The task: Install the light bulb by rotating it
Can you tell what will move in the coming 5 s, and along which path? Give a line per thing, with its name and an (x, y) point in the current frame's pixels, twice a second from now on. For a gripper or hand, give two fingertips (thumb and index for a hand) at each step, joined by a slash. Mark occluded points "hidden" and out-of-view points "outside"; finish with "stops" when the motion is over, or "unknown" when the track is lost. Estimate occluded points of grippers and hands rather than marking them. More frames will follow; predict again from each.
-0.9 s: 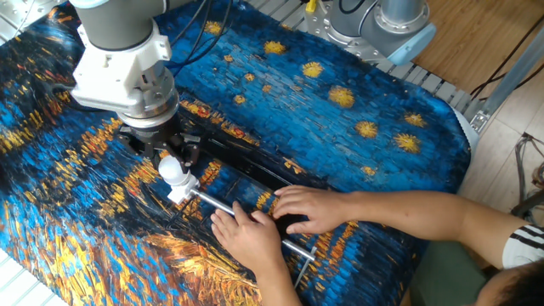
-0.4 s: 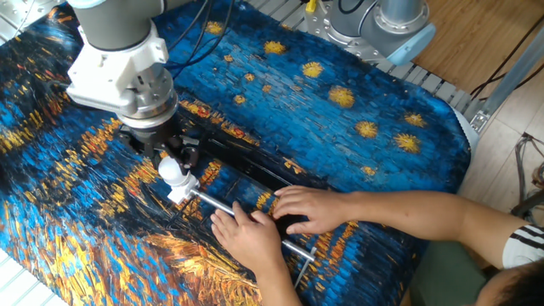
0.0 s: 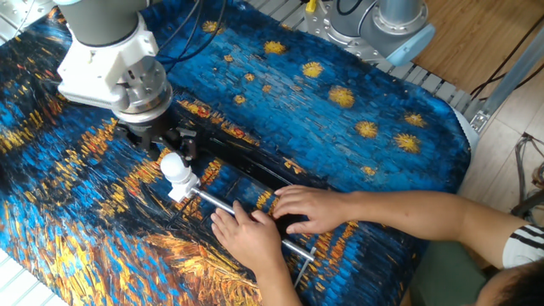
gripper: (188, 162)/(159, 156) (195, 158)/(167, 155) (195, 150)/(166, 154) (191, 148)/(163, 159) (188, 152)/(161, 166) (188, 153)/(163, 169) (189, 157)/(164, 173) (188, 159)/(166, 175) (187, 160)/(171, 170) (184, 163)/(172, 168) (173, 162)/(165, 163)

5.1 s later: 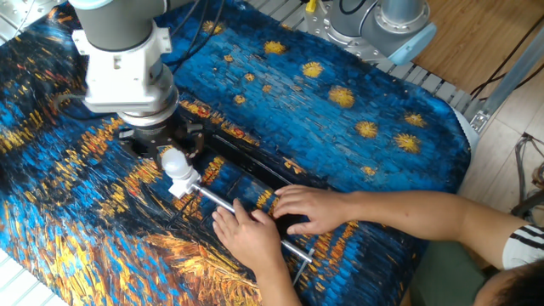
white light bulb: (175, 163) (172, 164) (170, 165) (173, 163) (181, 167) (187, 173) (189, 173) (190, 173) (191, 173) (196, 169) (199, 170)
white bulb socket: (184, 182) (182, 182) (181, 183) (182, 181) (188, 186) (194, 190) (196, 190) (197, 191) (198, 191) (200, 190) (203, 190)
black clamp with steel screw: (244, 194) (242, 195) (241, 195) (242, 194) (248, 193) (254, 192) (255, 193) (256, 193) (257, 193) (259, 195) (261, 197)
hand on the left: (253, 211)/(235, 199) (252, 212)/(234, 200) (251, 212)/(233, 201) (251, 212)/(234, 201) (238, 209)/(220, 203) (211, 184)/(183, 184) (209, 180)/(172, 177) (218, 196)/(180, 185) (234, 212)/(197, 196) (265, 219)/(234, 207) (279, 218)/(259, 207)
hand on the right: (287, 231)/(273, 216) (287, 232)/(272, 216) (287, 232)/(271, 216) (287, 229)/(270, 215) (284, 224)/(278, 212) (283, 221)/(284, 211) (290, 234)/(283, 216) (294, 239)/(283, 218) (295, 238)/(285, 218) (297, 244)/(286, 220) (302, 248)/(286, 221)
gripper: (173, 163)/(164, 164) (168, 169)/(160, 167) (172, 165)/(152, 159) (189, 162)/(159, 154) (196, 154)/(167, 149) (192, 148)/(160, 150) (169, 148)/(150, 151) (146, 143)/(146, 143) (145, 135)/(145, 135) (157, 130)/(157, 130) (163, 133)/(163, 133)

